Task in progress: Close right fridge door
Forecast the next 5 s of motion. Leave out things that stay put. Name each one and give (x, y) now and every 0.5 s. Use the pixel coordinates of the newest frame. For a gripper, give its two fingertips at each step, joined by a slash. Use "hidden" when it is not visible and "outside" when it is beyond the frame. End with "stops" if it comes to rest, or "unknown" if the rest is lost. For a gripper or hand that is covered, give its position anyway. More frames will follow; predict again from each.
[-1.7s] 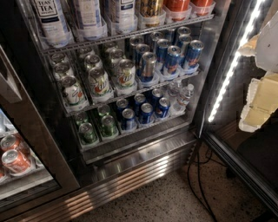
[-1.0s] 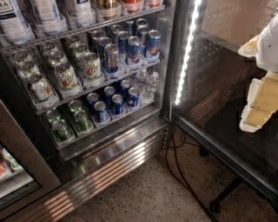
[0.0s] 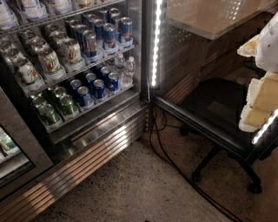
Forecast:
steel-framed glass fridge door: (216, 73) (225, 70) (198, 62) (169, 56) (172, 61) (137, 59) (126, 59) stops
robot gripper: (239, 52)/(245, 128) (239, 52)/(245, 128) (239, 52)/(245, 128) (239, 52)/(245, 128) (239, 52)/(245, 128) (239, 52)/(245, 128) (270, 60)/(267, 135) (273, 59)/(268, 133) (276, 55)/(273, 123) (276, 55)/(274, 115) (276, 59)/(272, 107)

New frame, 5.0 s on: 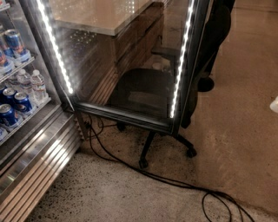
robot gripper: (276, 59)/(272, 107) (275, 63)/(273, 89) (273, 68)/(273, 71) (265, 65)/(266, 68) (262, 62)/(262, 66) (254, 57)/(255, 60) (245, 53)/(245, 56) (235, 51)/(236, 55) (232, 49)/(233, 52) (229, 45)/(230, 48) (220, 39)/(222, 42)

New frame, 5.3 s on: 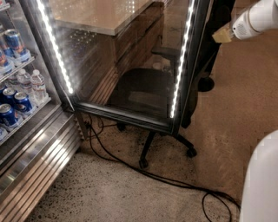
steel-framed glass fridge door: (126, 59) (126, 59) (126, 59) (126, 59) (126, 59) (126, 59) (126, 59) (126, 59) (128, 60) (131, 62) (156, 64)
robot gripper: (213, 35)/(214, 38) (208, 33)/(209, 37) (206, 32)/(207, 36) (201, 32)/(202, 36) (196, 32)/(197, 35) (192, 32)/(193, 35) (192, 31)/(193, 35) (192, 31)/(193, 35) (191, 31)/(192, 34) (189, 30)/(190, 34) (188, 29)/(189, 34)

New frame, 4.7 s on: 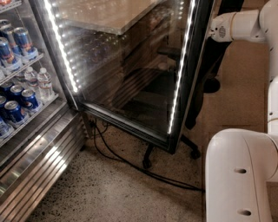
steel-framed glass fridge door: (132, 63) (168, 65) (180, 65) (180, 65) (181, 65) (180, 65) (180, 65) (179, 66) (179, 67) (186, 68) (208, 70)
robot gripper: (188, 29)/(189, 34) (188, 29)/(189, 34) (195, 26)/(195, 31) (204, 21)/(205, 25) (213, 15)/(214, 20) (218, 15)/(219, 19) (223, 14)/(224, 19) (226, 17)/(227, 21) (229, 21)/(230, 25) (227, 28)/(227, 33) (222, 35)/(222, 40)

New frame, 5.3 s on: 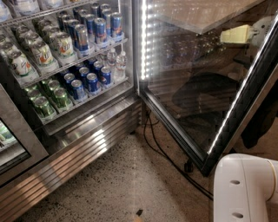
steel-framed glass fridge door: (208, 70) (206, 71) (201, 73) (204, 72) (199, 73) (179, 77) (169, 78) (174, 77) (175, 77) (164, 78) (137, 71)
robot gripper: (221, 35)/(221, 40) (213, 36)/(213, 40) (200, 37)/(200, 42) (198, 38)/(198, 43) (189, 40)/(189, 44) (179, 42)/(179, 46) (172, 42)/(172, 47) (168, 42)/(169, 47) (165, 42)/(166, 46) (160, 41)/(160, 45) (156, 41)/(157, 46)

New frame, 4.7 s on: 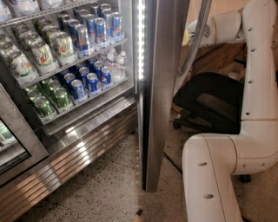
steel-framed glass fridge door: (161, 79) (126, 67) (121, 66) (129, 69) (130, 69) (130, 69) (127, 68) (126, 67) (124, 66) (126, 65) (135, 64)
robot gripper: (159, 40)/(159, 45) (155, 42)/(156, 46) (153, 42)/(154, 46) (152, 42)/(153, 46) (151, 42)/(152, 46) (148, 41)/(149, 46) (144, 40)/(145, 45) (139, 39)/(140, 43) (133, 37)/(134, 42) (129, 35)/(130, 40) (128, 34)/(129, 39)

